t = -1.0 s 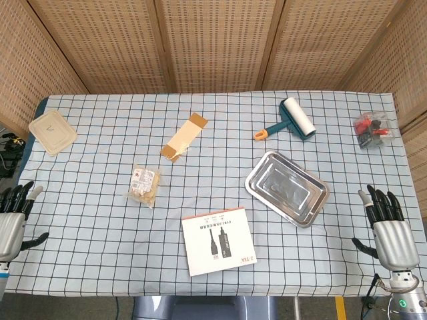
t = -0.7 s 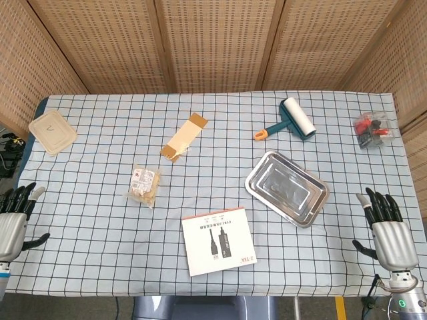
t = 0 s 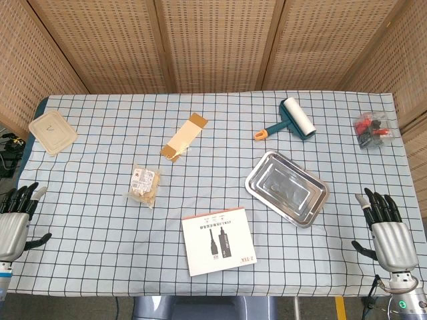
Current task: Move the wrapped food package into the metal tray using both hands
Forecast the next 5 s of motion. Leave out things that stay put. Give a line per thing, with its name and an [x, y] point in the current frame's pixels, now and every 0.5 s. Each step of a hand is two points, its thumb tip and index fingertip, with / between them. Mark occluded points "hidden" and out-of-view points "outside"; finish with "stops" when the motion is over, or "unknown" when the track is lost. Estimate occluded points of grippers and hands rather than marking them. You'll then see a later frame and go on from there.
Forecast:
wrapped food package: [144, 185] [144, 185] [144, 185] [144, 185] [146, 183] [174, 181] [215, 180] [231, 182] stops
left hand: [51, 235]/[46, 188] [61, 233]/[59, 187] [99, 216]/[110, 172] [134, 202]/[149, 163] [139, 194]/[152, 165] [167, 193]/[182, 166] [205, 193]/[224, 158] [196, 188]/[213, 147] [119, 198]/[126, 153] [63, 216]/[57, 168] [60, 218]/[52, 170]
right hand: [352, 242]/[356, 194] [354, 243]/[357, 195] [356, 242]/[360, 193] [366, 233]/[377, 185] [368, 230]/[381, 182] [370, 228]/[385, 179] [376, 227]/[393, 179] [376, 230]/[391, 181] [364, 230]/[375, 182] [319, 219]/[318, 173] [245, 215]/[231, 171]

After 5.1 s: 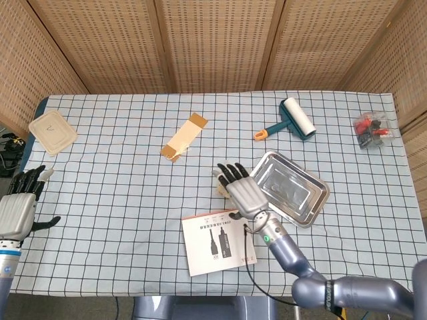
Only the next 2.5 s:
wrapped food package: [232, 183] [232, 183] [231, 183] [228, 180] [246, 173] [278, 177]
left hand: [60, 217]/[53, 170] [63, 217]/[57, 170] [64, 218]/[59, 171] [63, 217]/[57, 169] [63, 217]/[58, 170] [66, 219]/[61, 172]
right hand: [230, 215]/[213, 171] [223, 197]/[208, 156] [226, 197]/[215, 161] [223, 191]/[216, 166] [240, 179]/[237, 158] [274, 181]/[274, 159]

